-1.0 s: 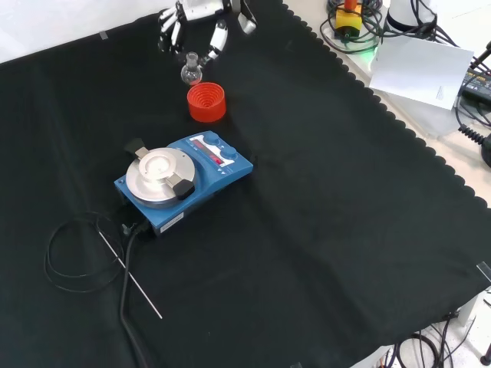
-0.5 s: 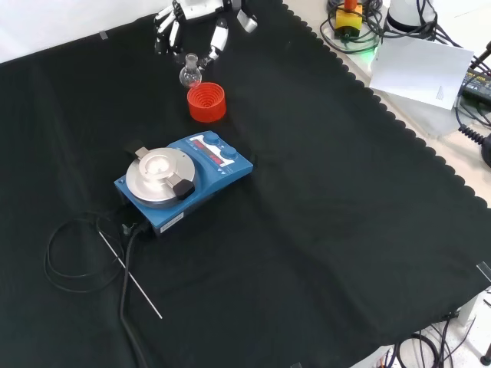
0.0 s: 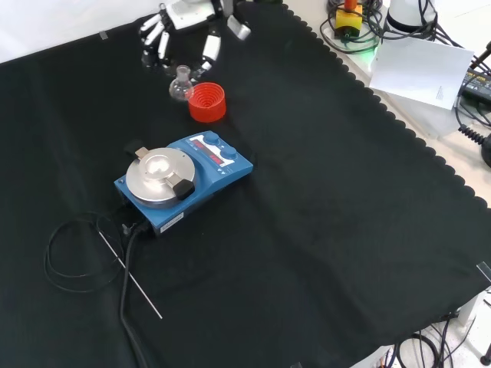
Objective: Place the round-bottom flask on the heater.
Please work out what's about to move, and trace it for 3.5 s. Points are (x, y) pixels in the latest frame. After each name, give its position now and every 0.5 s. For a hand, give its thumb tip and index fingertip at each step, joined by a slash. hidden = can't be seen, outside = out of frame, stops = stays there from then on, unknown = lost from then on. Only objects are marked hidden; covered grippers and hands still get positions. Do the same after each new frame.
clear glass round-bottom flask: (181, 85) (145, 101) (141, 134) (157, 156) stops
white five-fingered robot hand: (192, 78)/(173, 74) (157, 94)/(137, 90) (153, 127)/(131, 125) (171, 146)/(146, 147) (169, 148)/(143, 149) (166, 147)/(140, 149) (163, 145)/(137, 149) (161, 144)/(134, 149)

